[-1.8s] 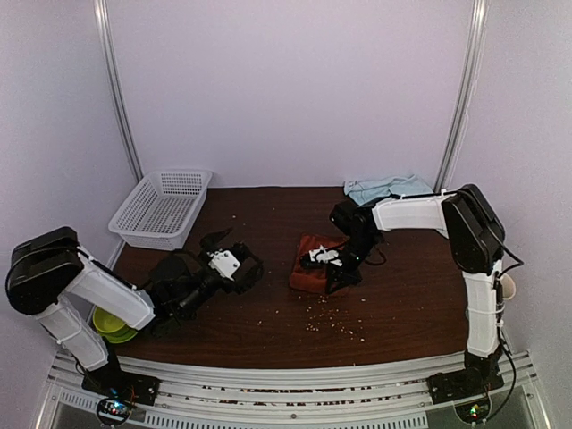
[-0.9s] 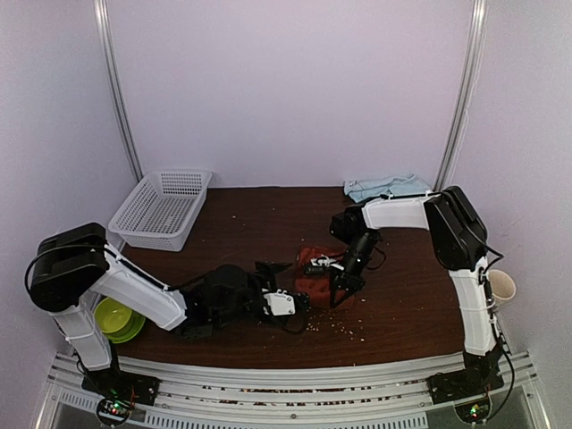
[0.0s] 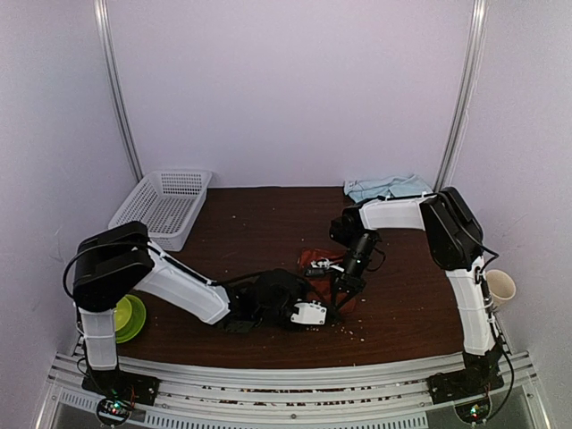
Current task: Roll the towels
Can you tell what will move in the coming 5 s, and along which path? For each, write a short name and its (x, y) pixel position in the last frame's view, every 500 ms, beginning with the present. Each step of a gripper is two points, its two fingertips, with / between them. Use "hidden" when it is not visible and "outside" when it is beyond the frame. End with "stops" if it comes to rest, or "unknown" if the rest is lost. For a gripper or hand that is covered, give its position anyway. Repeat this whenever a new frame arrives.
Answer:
red towel: (327, 281) (327, 281) (333, 279) (335, 275) (332, 274) (331, 272) (329, 270) (328, 268) (325, 264) stops
robot's left gripper: (311, 288)/(308, 313) (310, 303)/(310, 304) (314, 300)/(314, 302) (318, 296)/(318, 298) (319, 295)/(319, 296) (318, 295)/(318, 297) (312, 294)/(312, 300) (284, 277)/(285, 292) (284, 271)/(286, 287) (296, 281)/(296, 297) (308, 271)/(308, 288)
robot's right gripper: (335, 310)/(334, 309) (336, 311)/(335, 309) (357, 282)/(354, 270) (373, 297)/(369, 271) (351, 309)/(346, 282) (338, 302)/(336, 284) (333, 290)/(333, 289) (336, 284)/(336, 283) (328, 273)/(328, 272) (327, 276)/(327, 275) (328, 277)/(328, 276)

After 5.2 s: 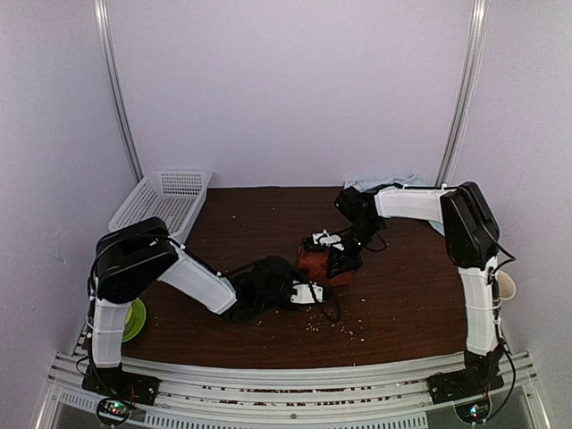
robot's left gripper: (306, 270)/(307, 287) (307, 272)/(307, 279) (310, 276)/(310, 278) (312, 282)/(312, 284) (315, 281)/(316, 282) (318, 282)/(318, 283) (319, 283)/(320, 284) (318, 285)/(319, 287) (302, 265)/(306, 282) (278, 257)/(284, 278) (290, 275)/(291, 297)
robot's right gripper: (329, 278)/(329, 277) (329, 279)/(329, 278) (339, 281)/(335, 270) (379, 292)/(374, 267) (365, 305)/(359, 272) (348, 298)/(346, 271) (343, 288)/(344, 269) (342, 278)/(342, 274) (340, 280)/(340, 276) (336, 278)/(336, 274) (330, 283)/(330, 280)

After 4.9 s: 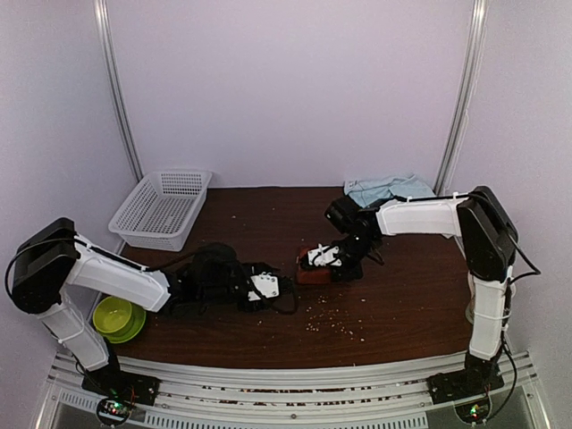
red towel: (324, 266) (323, 273) (322, 280) (323, 281) (328, 275) stops
robot's left gripper: (279, 272)/(282, 294) (303, 289)/(302, 308) (311, 283)/(310, 298) (312, 286)/(312, 294) (317, 289)/(317, 291) (327, 283)/(327, 285) (327, 281)/(327, 282) (326, 279)/(327, 280) (326, 278)/(327, 279) (325, 277)/(326, 278) (311, 272)/(318, 282)
robot's right gripper: (332, 281)/(332, 278) (329, 288)/(329, 286) (332, 296)/(331, 294) (332, 296)/(331, 294) (338, 297)/(335, 287) (365, 272)/(363, 251) (377, 278)/(378, 244) (367, 297)/(362, 259) (343, 289)/(340, 260) (337, 277)/(336, 265) (333, 277)/(331, 269)

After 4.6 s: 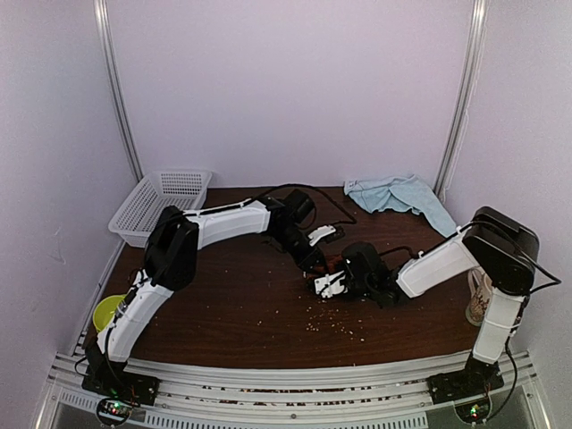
red towel: (331, 272) (331, 272) (331, 273) (331, 273) (331, 274) (331, 275) (331, 276) (329, 278) (329, 282) (333, 285) (333, 285)
white plastic basket: (162, 209) (162, 209) (162, 209) (162, 209) (161, 213) (159, 221) (157, 225) stops
robot's left gripper: (325, 277)/(326, 278) (305, 269)/(314, 281) (255, 215)/(278, 235) (161, 190)/(189, 189) (152, 222)/(181, 221) (147, 252)/(177, 248) (139, 243)/(169, 238) (181, 206)/(213, 204) (268, 240)/(294, 243) (304, 258)/(324, 260) (321, 272)/(333, 272)
robot's right gripper: (337, 276)/(336, 267) (333, 277)/(331, 270) (334, 281)/(333, 274) (337, 284)/(335, 277) (337, 285)/(335, 278) (337, 286)/(335, 279) (336, 287)/(334, 280) (336, 289)/(334, 282) (343, 294)/(339, 288) stops

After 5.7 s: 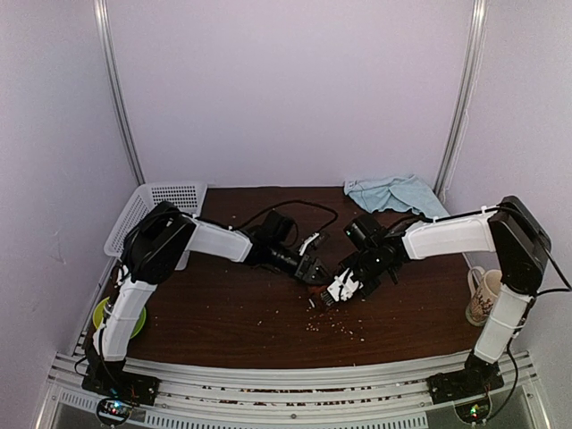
red towel: (333, 284) (333, 283) (333, 283) (333, 283) (333, 284) (333, 279) (284, 216) (197, 181) (164, 210) (146, 230) (144, 236)
robot's left gripper: (327, 284)/(335, 284) (328, 286)/(334, 286) (330, 288)/(334, 287) (331, 288)/(336, 286) (332, 288)/(333, 288) (329, 282)/(330, 282) (286, 217)/(288, 217) (197, 178)/(198, 178) (163, 205)/(165, 205) (149, 226)/(150, 226) (146, 239)/(147, 239)
robot's right gripper: (342, 292)/(338, 286) (341, 291)/(337, 285) (341, 291)/(337, 285) (342, 290)/(338, 284) (344, 290)/(339, 283) (348, 261)/(340, 223) (354, 237)/(360, 195) (337, 250)/(346, 207) (324, 272)/(329, 229) (318, 281)/(321, 238) (317, 284)/(319, 240)

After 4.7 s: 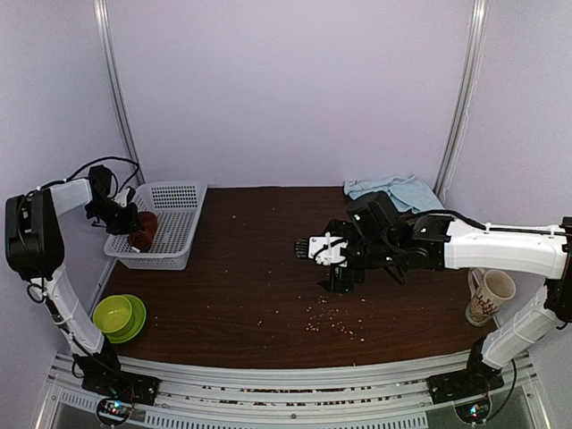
red towel: (143, 231) (144, 238) (149, 239) (147, 238) (144, 238) (146, 238) (148, 238) (151, 238) (158, 240) stops
robot's left gripper: (143, 230)/(144, 230) (144, 240)/(146, 239) (150, 242)/(152, 242) (142, 245)/(151, 243) (131, 243)/(141, 241) (129, 239)/(139, 238) (134, 238)/(144, 237) (138, 228)/(147, 227) (163, 221)/(173, 221) (170, 234)/(185, 235) (163, 237)/(178, 239)
robot's right gripper: (317, 282)/(320, 239) (316, 285)/(319, 241) (315, 288)/(317, 244) (312, 292)/(313, 248) (310, 297)/(310, 253) stops

